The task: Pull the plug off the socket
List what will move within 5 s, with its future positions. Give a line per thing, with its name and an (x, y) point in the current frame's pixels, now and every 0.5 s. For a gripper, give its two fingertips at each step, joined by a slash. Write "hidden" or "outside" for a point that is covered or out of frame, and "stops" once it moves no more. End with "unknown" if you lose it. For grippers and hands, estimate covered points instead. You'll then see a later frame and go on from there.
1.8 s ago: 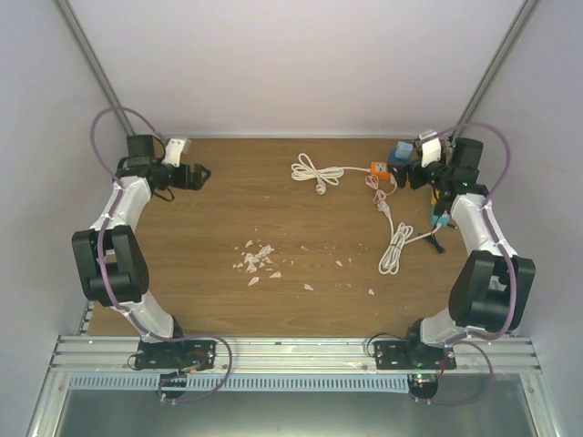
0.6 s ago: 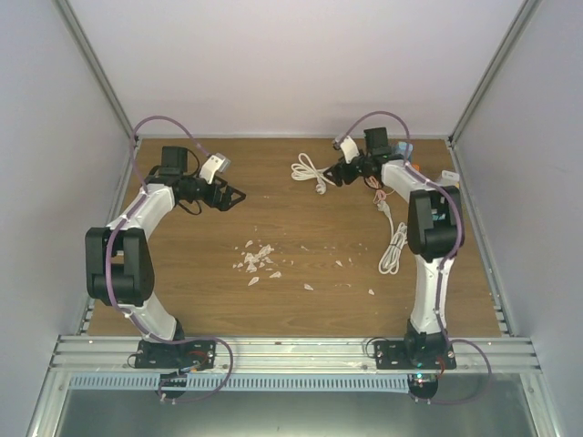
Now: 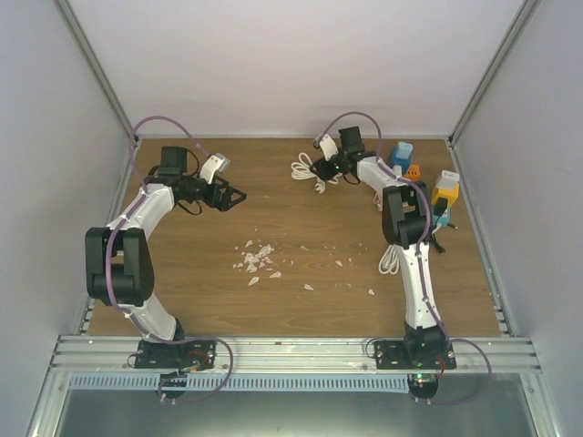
orange power strip: (395, 171) (360, 176) (320, 185) (294, 205) (292, 220) (295, 227) stops
blue cube socket adapter: (399, 161) (361, 166) (318, 174) (292, 193) (291, 207) (293, 216) stops
light blue plug: (404, 150) (365, 154) (319, 162) (293, 181) (292, 196) (292, 205) stops
green plug: hidden hidden (308, 160) (276, 186) (272, 207) (274, 216) stops
white charger with pink cable: (396, 170) (363, 176) (325, 185) (308, 200) (310, 211) (311, 218) stops
robot's left gripper: (227, 184)/(245, 196) (208, 183)/(226, 192) (192, 187)/(209, 193) (194, 195)/(210, 204) (208, 207)/(223, 219) (223, 215)/(237, 230) (239, 209)/(250, 230) (267, 195)/(272, 221) (285, 196)/(288, 221) (291, 198)/(294, 218) (293, 200)/(295, 212)
robot's right gripper: (310, 170)/(320, 162) (297, 175)/(299, 173) (242, 227)/(243, 224) (252, 280)/(251, 277) (280, 305)/(278, 302) (296, 316)/(289, 304) (294, 259)/(289, 235) (313, 223)/(313, 191) (306, 222)/(306, 195) (294, 226)/(294, 201) (292, 224)/(291, 206)

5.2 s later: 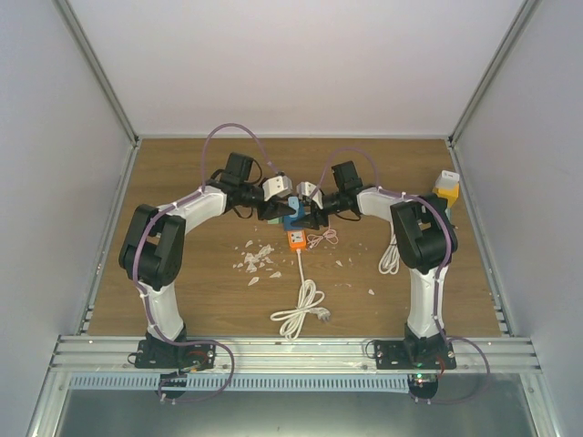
light blue plug: (292, 206) (292, 206) (292, 204) (291, 205) (292, 201) (279, 202) (220, 190) hidden hidden hidden (169, 198)
robot's left gripper: (294, 200)/(295, 212) (293, 201)/(295, 213) (292, 199)/(295, 209) (290, 201)/(292, 213) (292, 195)/(294, 206) (283, 195)/(284, 207) (218, 182)/(221, 193) (177, 189)/(181, 199) (170, 192)/(173, 202) (173, 188)/(177, 207) (194, 170)/(202, 195)

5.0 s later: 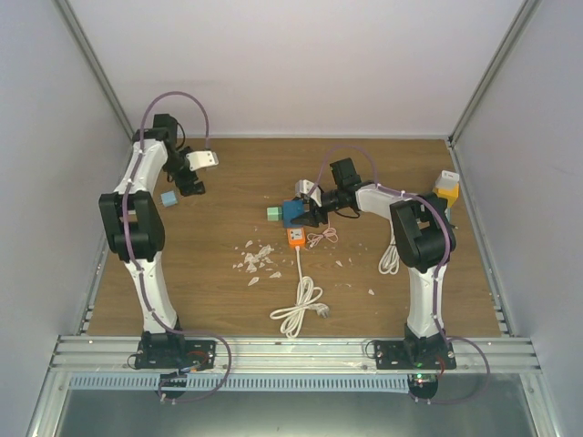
green plug: (274, 213) (274, 213) (274, 213) (274, 213) (274, 213) (271, 214) (264, 216) (251, 212) (232, 202) (214, 186) (208, 191)
robot's left gripper: (197, 168)/(205, 193) (245, 189)/(249, 212) (274, 201)/(275, 220) (279, 210)/(279, 217) (278, 210)/(279, 217) (274, 210)/(275, 217) (266, 212)/(267, 220) (245, 207)/(246, 215) (234, 200)/(237, 207) (214, 179)/(218, 183) (207, 186)/(213, 187)

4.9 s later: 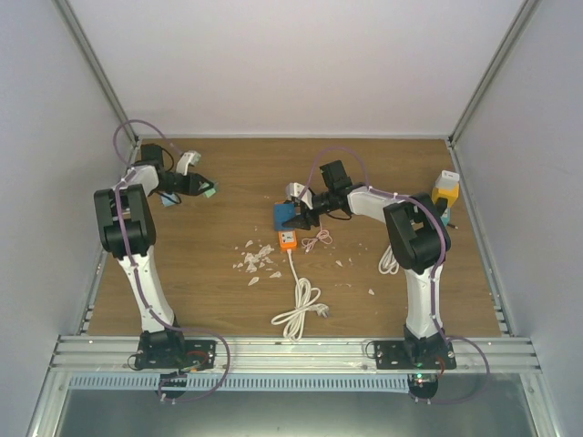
robot's left gripper: (208, 184)/(213, 185) (203, 190)/(212, 190) (192, 186)/(205, 189) (215, 174)/(232, 190) (254, 190)/(261, 214) (279, 198)/(281, 226) (286, 207)/(287, 227) stops
robot's right gripper: (285, 226)/(284, 208) (284, 226)/(284, 208) (284, 226)/(283, 208) (284, 231)/(284, 209) (296, 227)/(296, 203) (305, 228)/(305, 208) (304, 230)/(304, 216) (302, 225)/(302, 218) (307, 226)/(306, 219) (309, 226)/(309, 219) (312, 227)/(311, 219)

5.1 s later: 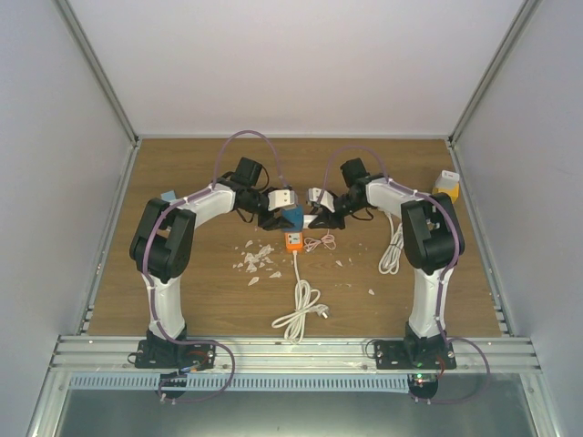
white charger with pink cable: (311, 221) (334, 220) (327, 209) (313, 197) hidden hidden hidden (200, 214) (183, 224) (172, 230) (169, 231)
robot's left gripper: (290, 208)/(291, 225) (285, 206)/(286, 224) (275, 185)/(279, 215) (286, 168)/(284, 205) (304, 197)/(296, 223) (297, 203)/(293, 219) (249, 187)/(251, 203) (191, 209)/(198, 221) (169, 226)/(177, 235) (165, 224)/(179, 237) (160, 216)/(180, 236)
robot's right gripper: (312, 227)/(312, 219) (334, 226)/(335, 219) (327, 213)/(328, 207) (313, 200)/(313, 196) (295, 211)/(293, 207) (295, 214)/(293, 210) (306, 213)/(305, 201) (294, 234)/(296, 216) (278, 269)/(276, 249) (279, 285)/(277, 266) (282, 282)/(282, 264)

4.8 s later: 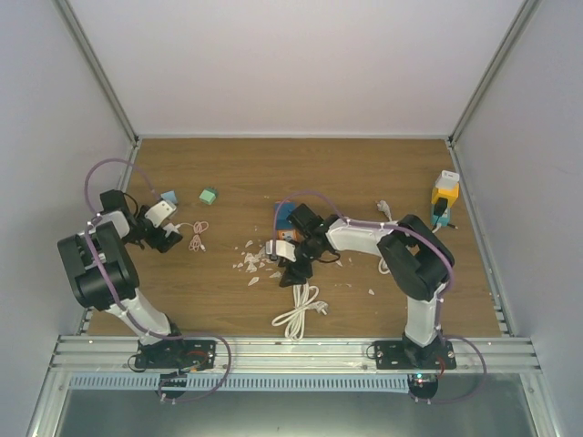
orange power strip: (286, 225) (286, 225) (287, 224) (292, 220) (295, 218) (295, 218) (283, 227) (268, 241) (265, 249) (263, 255) (263, 256)
blue cube socket adapter: (284, 216) (284, 215) (284, 213) (290, 211) (294, 209) (294, 209) (282, 219) (266, 234) (264, 242) (261, 248) (260, 242)
robot's left gripper: (161, 219)/(181, 238) (161, 215)/(180, 235) (165, 209)/(184, 231) (181, 203)/(199, 227) (186, 200)/(203, 224) (186, 187)/(205, 212) (202, 190)/(216, 218) (229, 218)/(237, 247) (256, 236)/(259, 264) (262, 241)/(263, 260) (262, 234)/(263, 252)
robot's right gripper: (282, 285)/(281, 266) (286, 277)/(286, 261) (290, 270)/(291, 255) (314, 250)/(320, 234) (315, 237)/(323, 215) (312, 228)/(316, 205) (310, 231)/(310, 217) (282, 253)/(281, 239) (281, 262)/(279, 248) stops

